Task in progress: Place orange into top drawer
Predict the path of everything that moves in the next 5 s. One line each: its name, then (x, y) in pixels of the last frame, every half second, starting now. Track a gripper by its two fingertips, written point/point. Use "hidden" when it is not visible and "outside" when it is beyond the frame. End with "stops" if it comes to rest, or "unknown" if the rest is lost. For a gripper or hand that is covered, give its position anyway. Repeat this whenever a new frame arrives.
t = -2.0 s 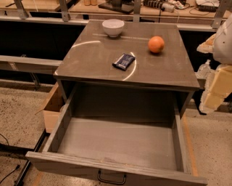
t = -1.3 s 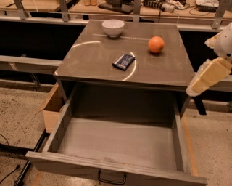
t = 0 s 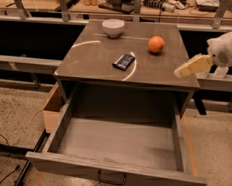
orange: (156, 45) (156, 45) (156, 45) (156, 45) (156, 45) (156, 45) (156, 45) (155, 45) (156, 44) (158, 45) (160, 50)
white robot gripper with yellow fingers: (176, 73)/(208, 41) (169, 62)/(201, 37) (164, 55)/(195, 34) (160, 55)/(190, 34) (155, 53)/(184, 35) (149, 53)/(177, 36) (145, 52)/(171, 36) (146, 48)/(161, 37) (148, 46)/(159, 37) (151, 47)/(162, 38) (152, 51)/(163, 43)

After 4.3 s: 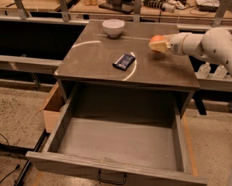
orange: (158, 44) (159, 49) (160, 53) (162, 59) (163, 65) (157, 88) (151, 110) (141, 118) (138, 118) (137, 120) (136, 124)
white robot gripper with yellow fingers: (150, 45)/(161, 37) (152, 50)/(162, 41) (153, 55)/(163, 45) (154, 60)/(165, 50) (155, 68)/(167, 56) (150, 92)/(159, 77) (145, 116)/(152, 98) (135, 125)/(142, 106) (132, 126)/(139, 108) (131, 128)/(138, 110) (130, 132)/(137, 114)

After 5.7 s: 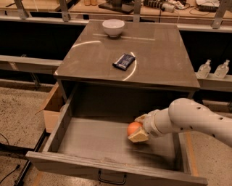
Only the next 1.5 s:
orange: (135, 130) (135, 135) (141, 141) (144, 143)
white robot gripper with yellow fingers: (129, 138)/(136, 120) (128, 144)/(138, 116) (132, 145)/(148, 106) (145, 121)/(157, 97)

